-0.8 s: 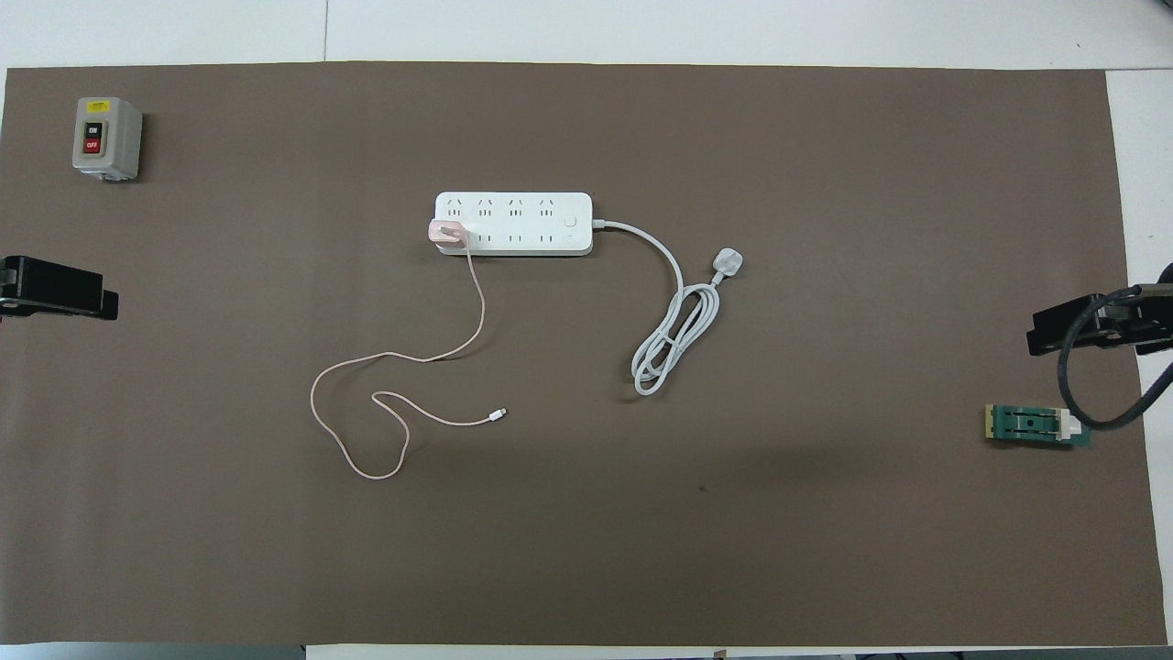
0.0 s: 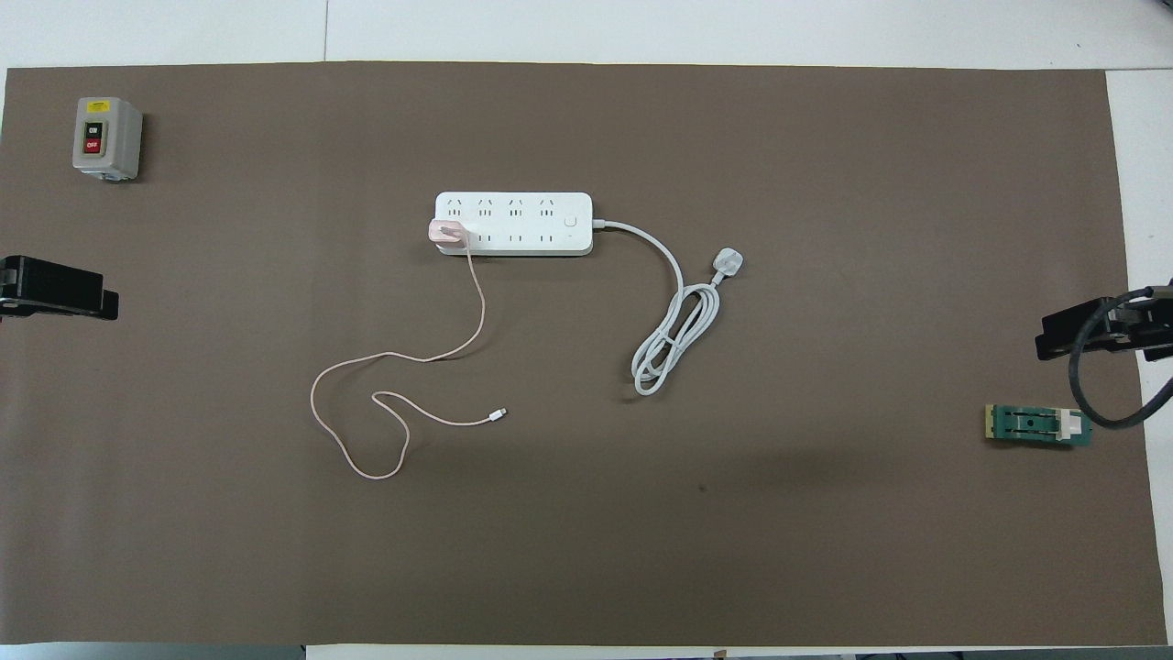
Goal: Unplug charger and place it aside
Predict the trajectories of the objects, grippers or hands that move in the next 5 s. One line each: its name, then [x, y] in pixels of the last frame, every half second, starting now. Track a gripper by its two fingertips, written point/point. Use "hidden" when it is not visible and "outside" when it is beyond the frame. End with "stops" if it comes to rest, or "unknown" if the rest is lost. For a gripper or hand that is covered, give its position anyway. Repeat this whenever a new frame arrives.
robot's left gripper: [105, 305]/outside [105, 306]/outside [116, 305]/[7, 339] [209, 250]/[146, 337] [354, 197]/[343, 274] [411, 173]/[406, 242] [443, 176]/[440, 243] [454, 197]/[450, 261] [449, 201]/[446, 264] [449, 210]/[446, 259] [450, 224]/[449, 245]
robot's right gripper: [1144, 347]/[1044, 346] [1095, 368]/[1005, 339] [911, 358]/[854, 293] [737, 326]/[710, 254] [630, 288]/[618, 222] [593, 268]/[584, 209] [573, 266]/[563, 206] [574, 264]/[563, 204] [578, 255]/[566, 195] stops

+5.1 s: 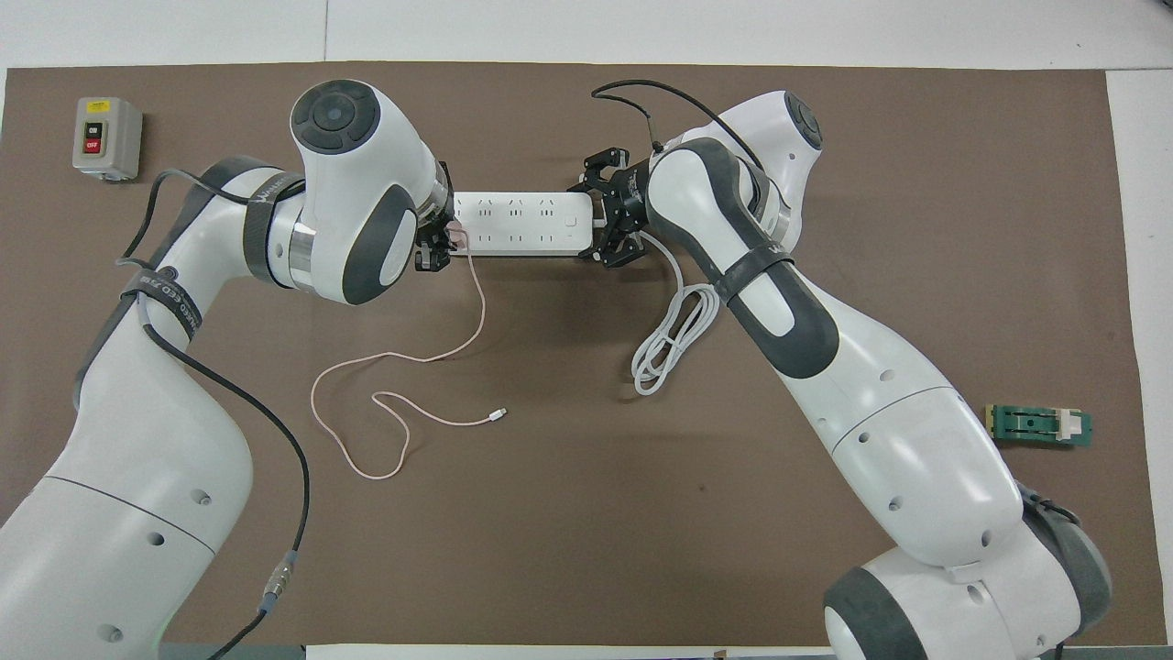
pink charger with cable: [445, 231] [445, 231] [440, 228] [399, 218] [332, 234] [250, 265] [220, 324] [243, 348] [259, 355] stops
robot's left gripper: [450, 224]/[449, 245] [450, 224]/[448, 245] [449, 223]/[447, 243] [398, 205]/[394, 229] [347, 215]/[331, 236] [263, 262]/[238, 269] [237, 317]/[213, 319] [223, 334]/[172, 341] [169, 308]/[95, 318] [74, 291]/outside [70, 302]/outside
robot's right gripper: [582, 252]/[571, 196] [582, 252]/[571, 196] [582, 252]/[571, 196] [582, 252]/[571, 196] [580, 252]/[568, 193] [595, 239]/[585, 176] [709, 258]/[684, 193] [902, 271]/[839, 226] [1073, 255]/[988, 253] outside/[1099, 280] outside/[1088, 313]

